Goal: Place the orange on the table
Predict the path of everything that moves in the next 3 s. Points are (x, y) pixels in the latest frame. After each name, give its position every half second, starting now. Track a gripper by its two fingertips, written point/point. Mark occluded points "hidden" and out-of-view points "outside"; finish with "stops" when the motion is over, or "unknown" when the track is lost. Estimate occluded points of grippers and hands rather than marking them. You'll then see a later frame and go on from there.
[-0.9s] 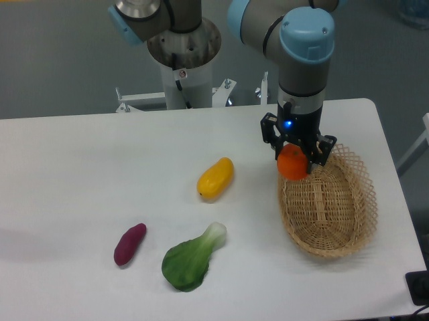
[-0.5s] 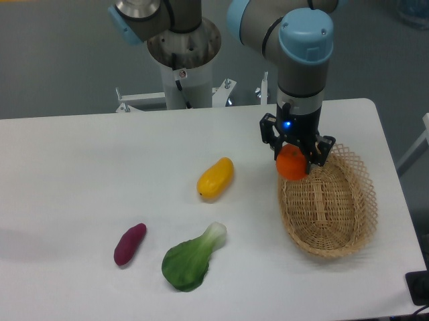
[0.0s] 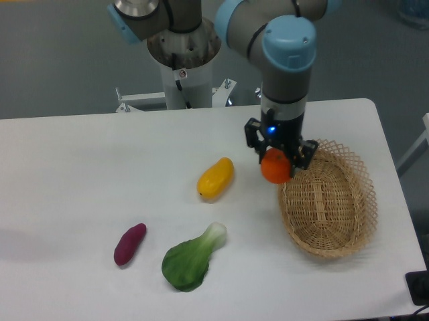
orange: (276, 167) (206, 193) (177, 197) (149, 201) (150, 204) (151, 209) (151, 210)
gripper: (292, 173)/(266, 161) (228, 194)/(202, 186) (170, 205)/(146, 197) (163, 204)/(137, 197) (164, 207)/(137, 200) (165, 212)/(139, 206) (168, 212)/(138, 204)

